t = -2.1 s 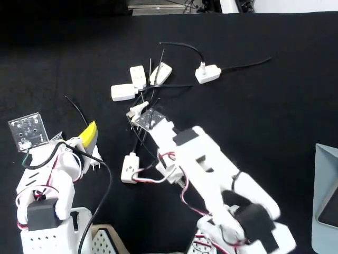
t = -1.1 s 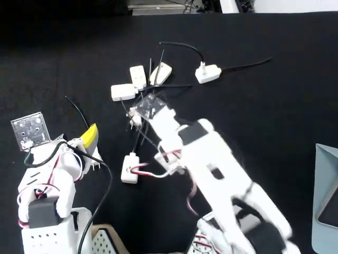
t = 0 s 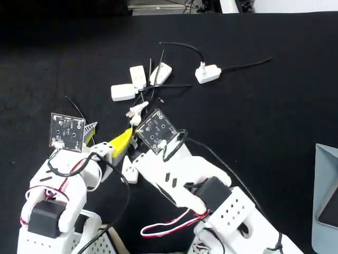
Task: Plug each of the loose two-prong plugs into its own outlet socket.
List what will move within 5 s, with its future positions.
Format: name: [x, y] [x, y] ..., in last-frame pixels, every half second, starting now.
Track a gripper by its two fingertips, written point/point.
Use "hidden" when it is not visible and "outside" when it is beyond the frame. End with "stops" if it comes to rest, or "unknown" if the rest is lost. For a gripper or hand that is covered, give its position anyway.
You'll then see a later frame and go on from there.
white outlet socket with black cord: [130, 168] [130, 168] [130, 168] [130, 168] [127, 167] [118, 163] [111, 158] [108, 155] [115, 155] [126, 155] [127, 155]
white two-prong plug with black cord: [134, 142] [143, 139] [154, 138] [165, 132] [169, 130] [169, 130] [169, 130] [169, 130] [169, 130] [169, 130] [157, 137]
left gripper: [97, 122]/[132, 128] [66, 128]/[102, 126] [82, 146]/[117, 156] [111, 157]/[145, 171] [122, 167]/[152, 183] [112, 158]/[133, 169] [104, 150]/[119, 157] [102, 148]/[116, 156] [110, 151]/[124, 161] [120, 148]/[136, 158] [101, 143]/[122, 150]
right gripper: [132, 144]/[138, 140] [139, 141]/[147, 137] [149, 140]/[158, 136] [160, 134]/[169, 130] [165, 132]/[173, 128] [165, 132]/[173, 128] [165, 132]/[173, 128] [165, 132]/[173, 128] [165, 132]/[173, 128] [165, 132]/[173, 128] [153, 140]/[161, 136]

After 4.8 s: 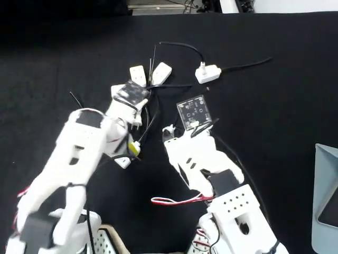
white outlet socket with black cord: [127, 155] [127, 155] [127, 155] [127, 155] [128, 155] [129, 155] [135, 147] [166, 117] [202, 97] [213, 96] hidden
white two-prong plug with black cord: [169, 130] [138, 149] [122, 155] [121, 154] [121, 154] [121, 156] hidden hidden hidden hidden hidden
left gripper: [119, 144]/[137, 155] [74, 142]/[98, 143] [74, 144]/[97, 145] [74, 144]/[97, 145] [72, 145]/[95, 145] [71, 145]/[93, 145] [71, 146]/[94, 147] [72, 147]/[95, 149] stops
right gripper: [165, 132]/[173, 128] [135, 153]/[143, 148] [119, 160]/[126, 153] [118, 158]/[125, 152] [118, 158]/[125, 152] [119, 159]/[126, 153] [126, 152]/[133, 147] [157, 121]/[165, 117] [193, 98]/[201, 96] [200, 92]/[211, 91] [178, 89]/[199, 86]

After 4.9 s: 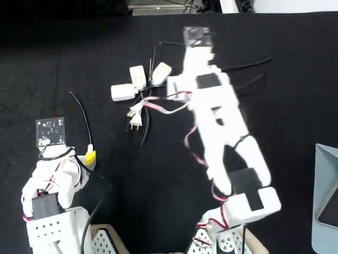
white outlet socket with black cord: [124, 92] [124, 92] [124, 92] [123, 93] [121, 94] [119, 96] [119, 98] [120, 100] [121, 102] stops
white two-prong plug with black cord: [137, 108] hidden hidden hidden hidden [135, 116] hidden hidden hidden hidden [165, 149]
right gripper: [182, 87]/[203, 85] [160, 97]/[180, 93] [139, 107]/[156, 101] [131, 113]/[146, 107] [132, 117]/[147, 111] [133, 121]/[147, 115] [139, 128]/[152, 122] [148, 138]/[160, 132] [157, 147]/[168, 141] [161, 152]/[171, 146] [161, 150]/[169, 146]

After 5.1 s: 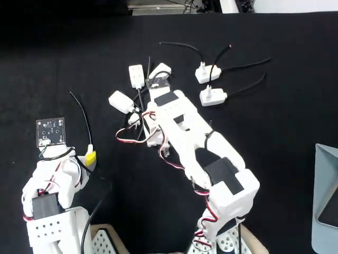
white outlet socket with black cord: [121, 102] [121, 102] [122, 104] [122, 106] [128, 108] [130, 109] [130, 109] [130, 109] [127, 112] [118, 120] [118, 135]
white two-prong plug with black cord: [165, 149] [163, 148] hidden hidden [167, 92] [177, 92] [180, 92] [180, 92] [180, 92] [180, 93] [183, 92]
white two-prong plug with black cord: [134, 119] [134, 119] [134, 119] [134, 119] [134, 119] [134, 119] [134, 119] [134, 119] [131, 120] [123, 122] [123, 123]
white outlet socket with black cord: [136, 76] [136, 76] [136, 76] [136, 76] [136, 76] [136, 76] [136, 76] [136, 76] [134, 78] [127, 81] [127, 81]
left gripper: [73, 149]/[96, 151] [73, 149]/[96, 151] [71, 146]/[94, 146] [70, 144]/[93, 142] [61, 141]/[87, 129] [59, 124]/[86, 123] [83, 111]/[110, 118] [104, 110]/[130, 101] [115, 111]/[138, 89] [114, 112]/[132, 93] [115, 126]/[133, 116]
right gripper: [162, 149]/[169, 146] [160, 148]/[167, 145] [155, 129]/[163, 126] [150, 111]/[158, 107] [160, 98]/[169, 95] [171, 95]/[181, 93] [174, 95]/[184, 93] [174, 95]/[184, 93] [174, 95]/[184, 93] [174, 96]/[184, 94] [177, 95]/[187, 93]

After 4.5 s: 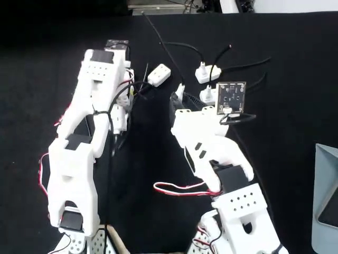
white outlet socket with black cord: [118, 120] [118, 135] [117, 151] [115, 163] [112, 164] [108, 165] [107, 165] [107, 163] [113, 171] stops
white two-prong plug with black cord: [180, 93] [183, 92] [186, 91] [189, 91] [189, 91] [189, 91] [189, 91] [189, 93] [188, 95] [148, 129] [129, 151]
left gripper: [114, 112]/[132, 93] [115, 126]/[133, 116] [116, 140]/[134, 139] [116, 150]/[133, 157] [108, 148]/[127, 154] [101, 146]/[122, 152] [91, 147]/[112, 152] [80, 150]/[101, 154] [84, 148]/[111, 155] [73, 133]/[106, 131] [81, 127]/[116, 127]
right gripper: [174, 96]/[184, 94] [177, 95]/[187, 93] [180, 94]/[190, 93] [183, 93]/[193, 92] [183, 93]/[193, 92] [183, 93]/[193, 92] [183, 94]/[193, 93] [183, 95]/[193, 94] [182, 98]/[192, 97] [143, 134]/[152, 130] [125, 157]/[133, 151]

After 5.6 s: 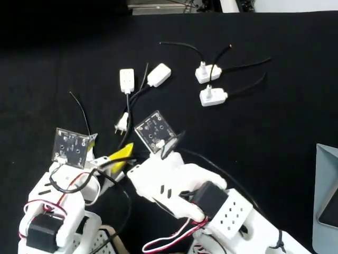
white outlet socket with black cord: [115, 173] [115, 173] [115, 173] [116, 172] [118, 171] [120, 170] [165, 116] [218, 108] [221, 113] [224, 117] [225, 118]
white two-prong plug with black cord: hidden [123, 164] hidden hidden hidden hidden hidden hidden hidden [236, 114] [236, 114]
left gripper: [98, 134]/[133, 143] [59, 140]/[92, 133] [44, 144]/[77, 131] [44, 145]/[77, 132] [44, 145]/[77, 132] [44, 146]/[77, 133] [44, 146]/[77, 133] [44, 146]/[77, 133] [42, 147]/[74, 133] [40, 148]/[72, 134] [34, 151]/[66, 135]
right gripper: [124, 164]/[131, 158] [121, 167]/[128, 161] [120, 169]/[126, 164] [121, 170]/[128, 164] [123, 169]/[130, 163] [125, 168]/[132, 162] [173, 116]/[181, 112] [226, 108]/[234, 107] [190, 110]/[202, 107] [154, 112]/[169, 106] [129, 118]/[144, 110]

